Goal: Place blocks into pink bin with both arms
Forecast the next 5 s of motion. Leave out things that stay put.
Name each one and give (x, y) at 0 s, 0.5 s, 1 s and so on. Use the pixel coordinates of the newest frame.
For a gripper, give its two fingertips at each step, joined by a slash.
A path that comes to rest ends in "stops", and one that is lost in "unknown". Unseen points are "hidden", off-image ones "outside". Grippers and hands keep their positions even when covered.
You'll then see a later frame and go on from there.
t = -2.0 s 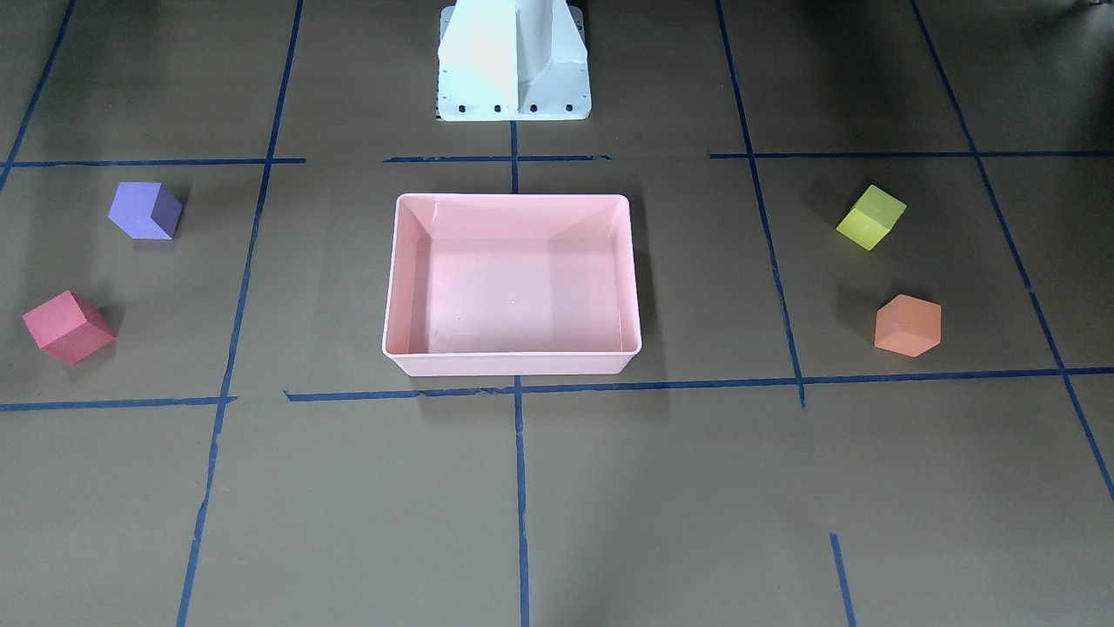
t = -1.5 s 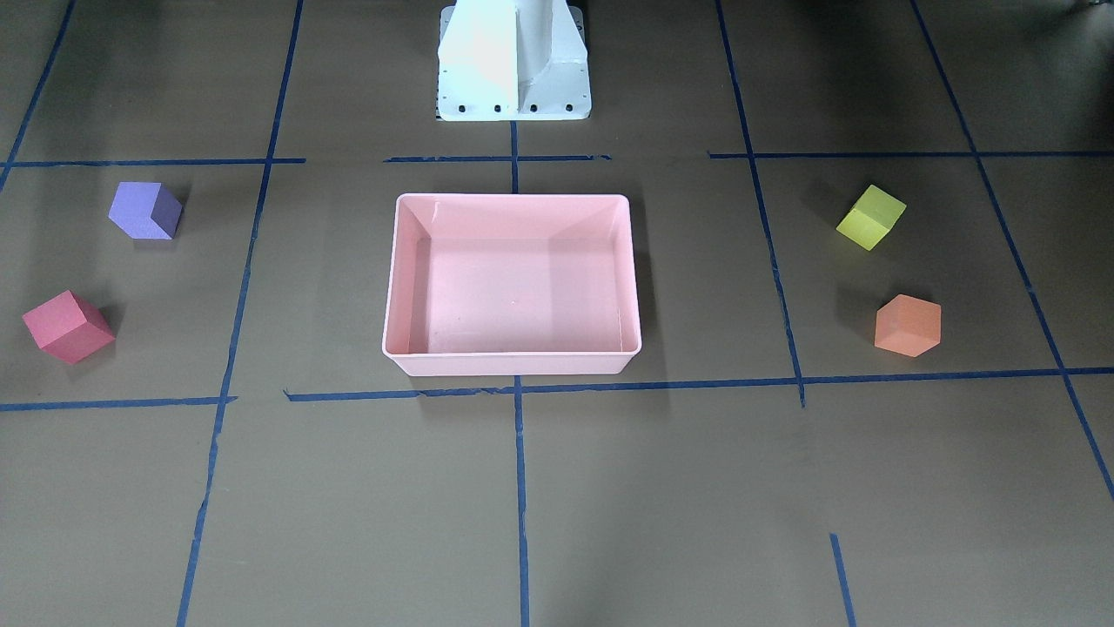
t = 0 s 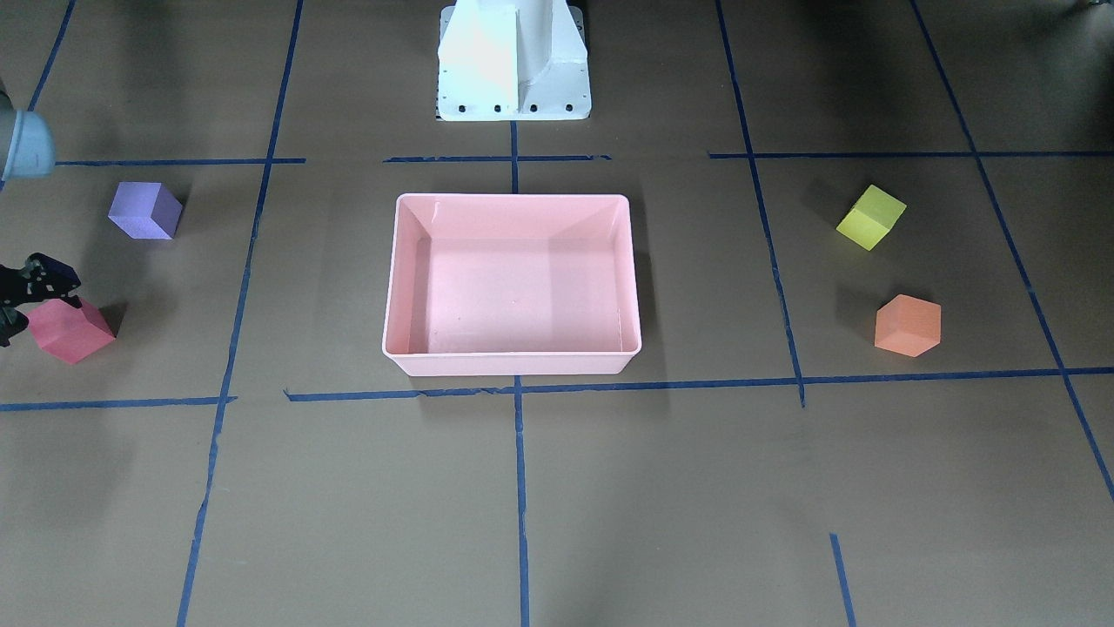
pinkish-red block: (68, 326) (73, 326) (78, 326) (157, 311) (273, 288) (381, 262) (475, 228) (475, 263) (475, 286) stops
robot's left gripper: outside outside outside outside outside outside/(1111, 165) (1094, 208)/(1025, 188) (1033, 250)/(966, 227) (1019, 317)/(954, 296) (964, 332)/(903, 315) (930, 329)/(873, 312)
robot's right gripper: (78, 306)/(12, 340) (92, 311)/(28, 343) (97, 315)/(52, 335) (127, 312)/(81, 330) (259, 300)/(209, 308) (434, 250)/(386, 249) (528, 219)/(472, 215) (498, 231)/(427, 232) (362, 263)/(282, 276) (245, 269)/(162, 290) (226, 268)/(143, 288)

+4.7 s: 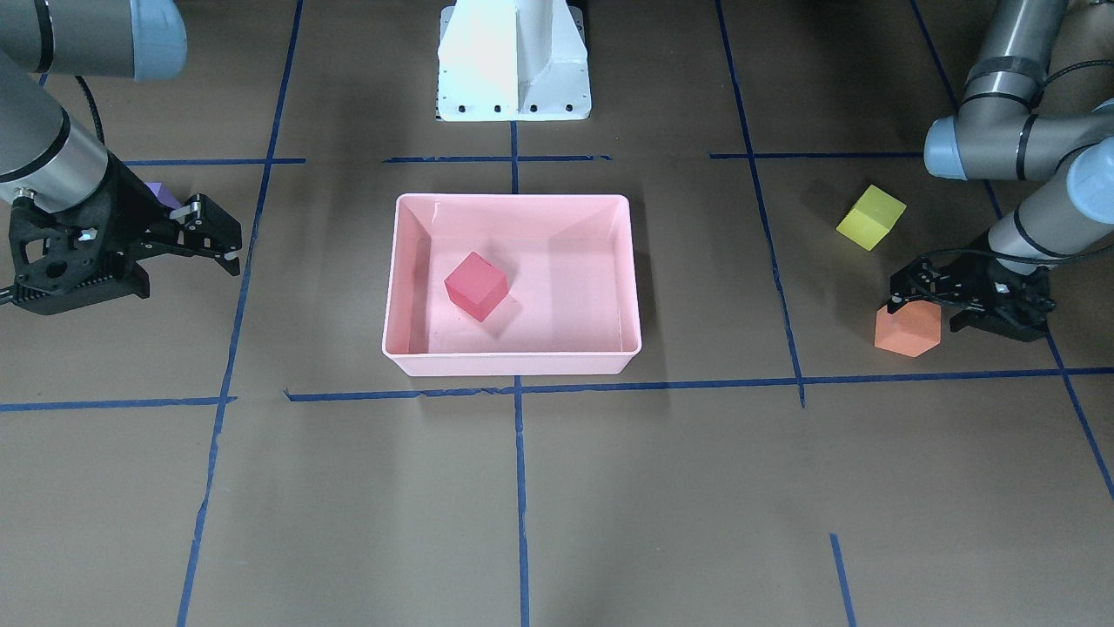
orange block: (907, 326) (899, 324) (869, 315) (828, 302) (716, 248) (614, 207) (603, 232) (592, 257) (585, 273) stops
robot's left gripper: (950, 332)/(891, 315) (922, 330)/(868, 313) (900, 329)/(865, 317) (857, 318)/(817, 310) (727, 243)/(683, 238) (604, 198)/(567, 194) (588, 193)/(525, 188) (594, 197)/(530, 192) stops
robot's right gripper: (235, 269)/(151, 290) (221, 266)/(139, 286) (199, 256)/(117, 278) (108, 238)/(23, 265) (30, 192)/outside (54, 186)/outside (124, 196)/(56, 206) (124, 186)/(58, 195) (151, 190)/(87, 197) (165, 196)/(103, 202) (166, 203)/(125, 208)

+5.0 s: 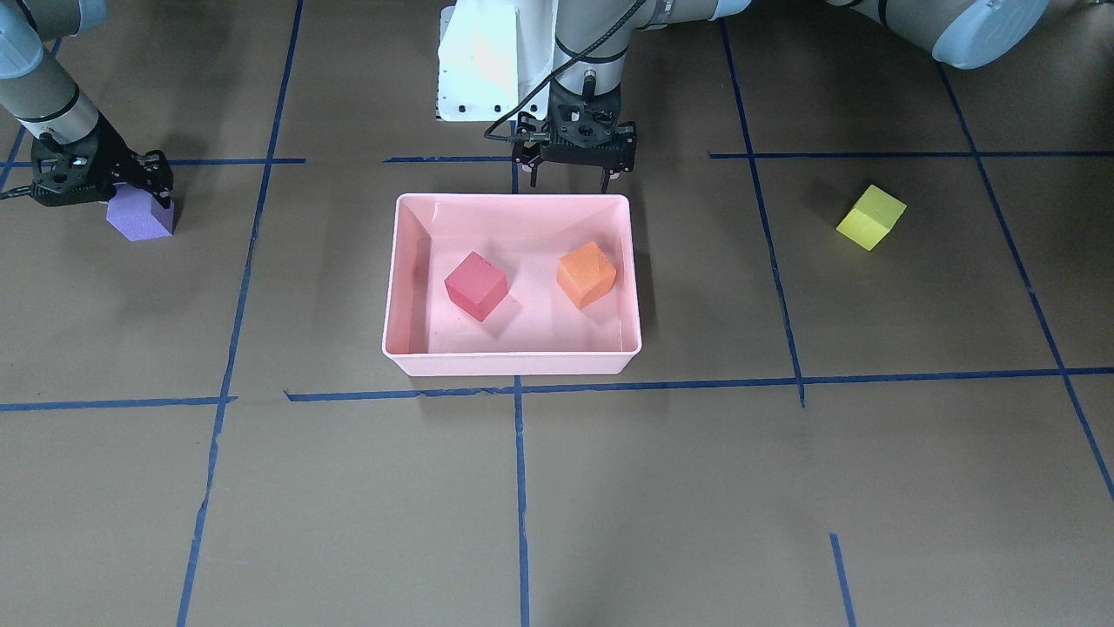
purple block: (141, 211) (201, 215) (262, 220) (329, 227) (399, 235) (469, 243) (493, 246) stops
robot's left gripper: (597, 197)/(533, 192) (618, 199)/(553, 189) (703, 217)/(638, 197) (810, 241)/(744, 217) (868, 238)/(805, 213) (897, 228)/(838, 202) (916, 241)/(861, 214) (916, 239)/(861, 214) (897, 227)/(846, 201) (888, 224)/(839, 199) (875, 223)/(841, 206)
robot's right gripper: (166, 203)/(125, 208) (198, 202)/(159, 210) (269, 211)/(228, 220) (388, 204)/(343, 206) (486, 203)/(443, 196) (524, 194)/(461, 182) (489, 194)/(420, 188) (470, 198)/(401, 192) (461, 202)/(393, 195) (457, 204)/(389, 197) (454, 201)/(384, 197)

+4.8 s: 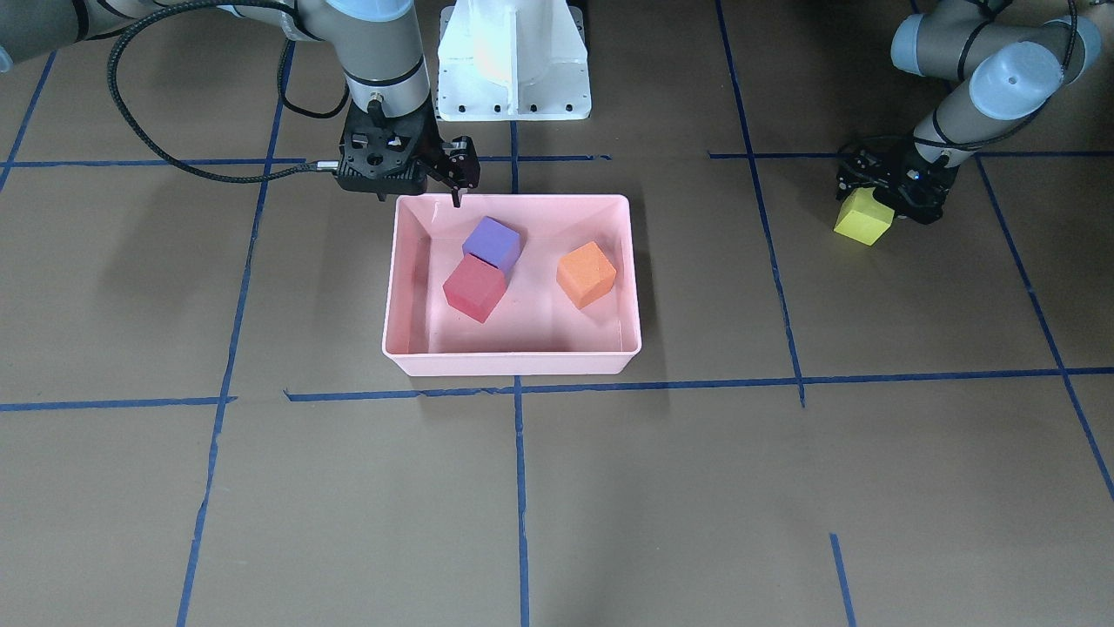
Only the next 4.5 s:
yellow block: (865, 214) (824, 213) (783, 212) (728, 226) (648, 272) (567, 317) (543, 332) (549, 331) stops
robot's left gripper: (883, 224)/(839, 202) (866, 224)/(836, 210) (841, 232)/(806, 220) (724, 207)/(683, 199) (583, 223)/(539, 220) (578, 232)/(507, 226) (667, 252)/(597, 237) (885, 297)/(811, 270) outside/(1045, 256) outside/(1111, 204)
robot's right gripper: (456, 202)/(388, 197) (437, 208)/(364, 207) (362, 231)/(283, 238) (229, 243)/(143, 262) (64, 241)/outside (9, 233)/outside outside outside outside outside

